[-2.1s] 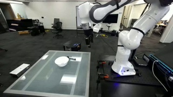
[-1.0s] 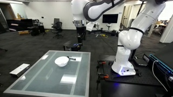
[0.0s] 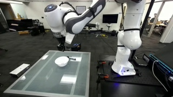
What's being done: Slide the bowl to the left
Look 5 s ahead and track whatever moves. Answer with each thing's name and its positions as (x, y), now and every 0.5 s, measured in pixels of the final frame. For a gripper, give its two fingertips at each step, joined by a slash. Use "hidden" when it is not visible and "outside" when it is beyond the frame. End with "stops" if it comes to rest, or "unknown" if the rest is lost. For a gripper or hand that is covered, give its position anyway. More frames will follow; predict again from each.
gripper: (66, 44)/(63, 51) (63, 49)/(60, 57) (64, 54)/(61, 62) (64, 55)/(61, 63) (64, 55)/(61, 63) (63, 57)/(60, 65) (61, 60)/(57, 68) (61, 61)/(58, 68) (61, 61)/(59, 67) (61, 64)/(60, 66) (60, 65)/(60, 65)

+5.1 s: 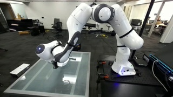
white bowl: (62, 61) (60, 62) (58, 63) (55, 63) (54, 64) hidden hidden hidden hidden hidden hidden
gripper: (60, 65)/(60, 65) (58, 65)/(58, 66) (55, 66)/(55, 66) (52, 67)/(52, 67) (49, 69)/(49, 70) (48, 71)/(47, 72) (47, 73)/(47, 74) (47, 75)/(47, 76) (47, 77)/(47, 78) (46, 79)/(46, 80) (45, 81)/(45, 82)

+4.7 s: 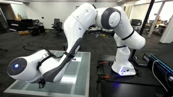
gripper: (45, 80)/(45, 80) (45, 81)/(45, 82) (45, 82)/(45, 83) (45, 83)/(45, 84) (45, 83)/(45, 84) (44, 82)/(44, 85) (43, 79)/(43, 88) (41, 76)/(42, 88) (43, 66)/(42, 78) (49, 57)/(47, 67) (55, 54)/(52, 63)

